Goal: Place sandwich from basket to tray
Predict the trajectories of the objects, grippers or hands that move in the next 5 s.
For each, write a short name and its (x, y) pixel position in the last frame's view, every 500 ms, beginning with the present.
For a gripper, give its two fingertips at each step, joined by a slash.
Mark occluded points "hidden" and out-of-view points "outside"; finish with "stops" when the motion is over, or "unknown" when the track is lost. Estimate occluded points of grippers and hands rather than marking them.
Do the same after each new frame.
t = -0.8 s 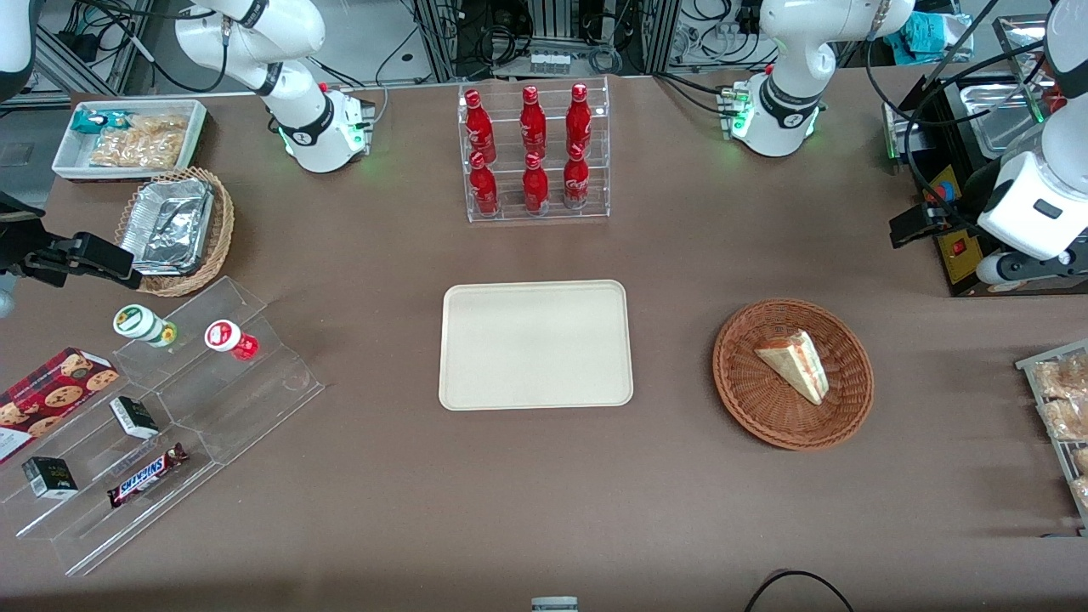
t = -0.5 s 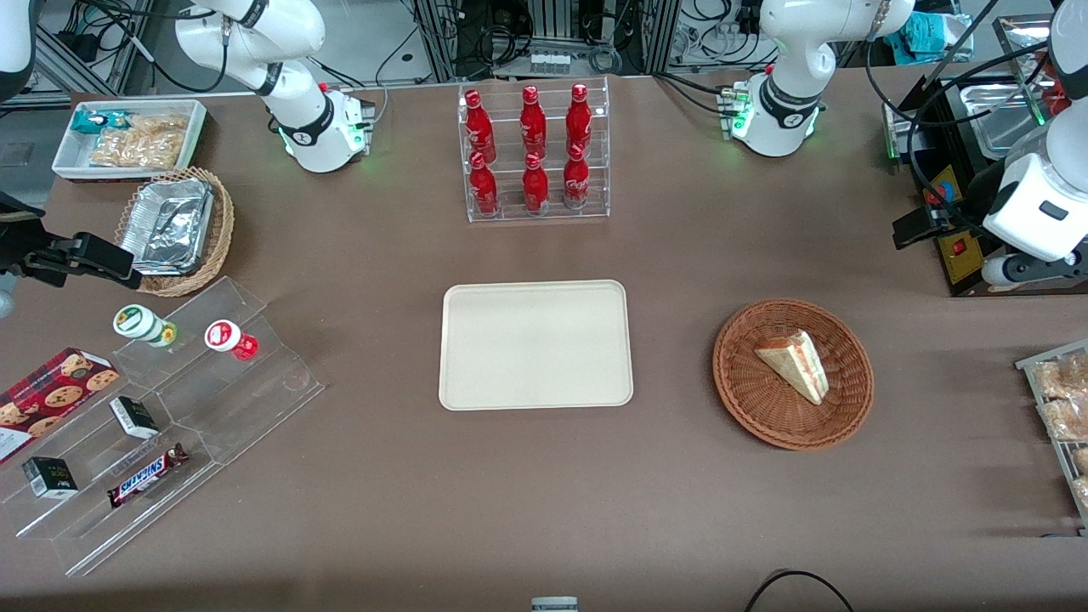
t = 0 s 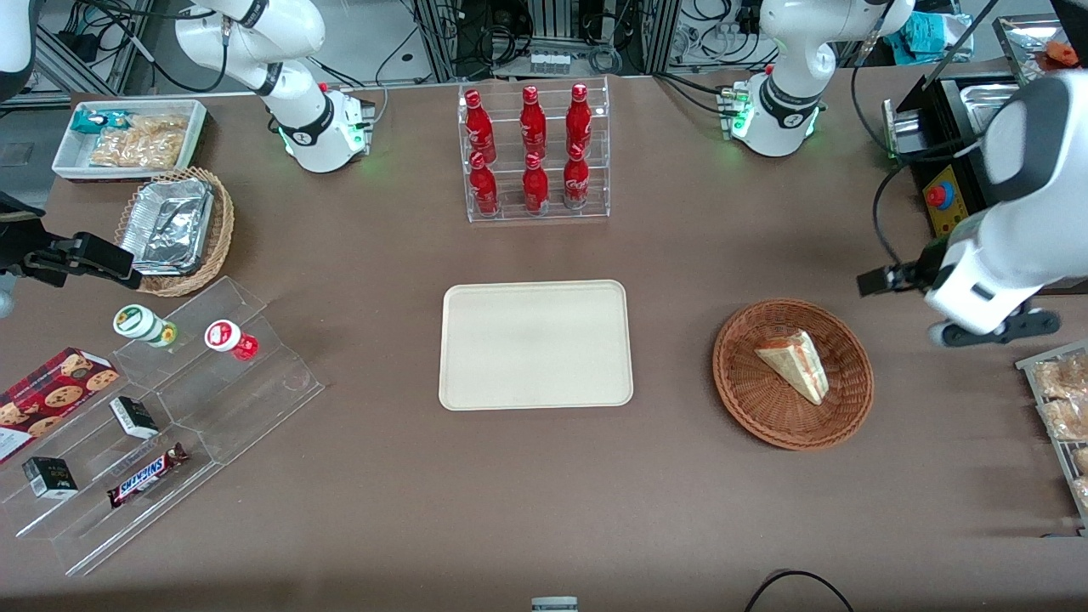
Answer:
triangular sandwich: (796, 364) (796, 364) (796, 366) (796, 369) (796, 372) (756, 359) (678, 352) (589, 347) (531, 344) stops
gripper: (863, 291)/(925, 281) (814, 342)/(862, 325) (795, 358)/(826, 326) (778, 369)/(802, 335) (783, 365)/(792, 352) (765, 333)/(772, 331) (660, 331)/(669, 330) (563, 322)/(570, 321) (525, 314)/(532, 313) (533, 324)/(542, 323) (513, 319)/(549, 315)

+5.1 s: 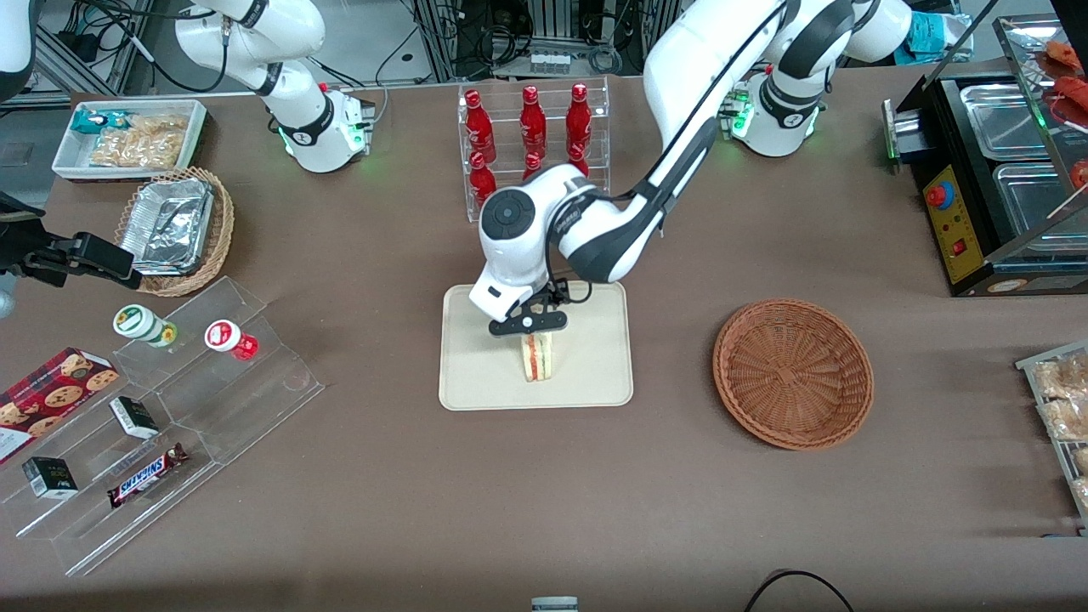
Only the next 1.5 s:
gripper: (510, 315)/(552, 310) (569, 313)/(620, 296) (665, 318)/(719, 301) (765, 278)/(825, 263)

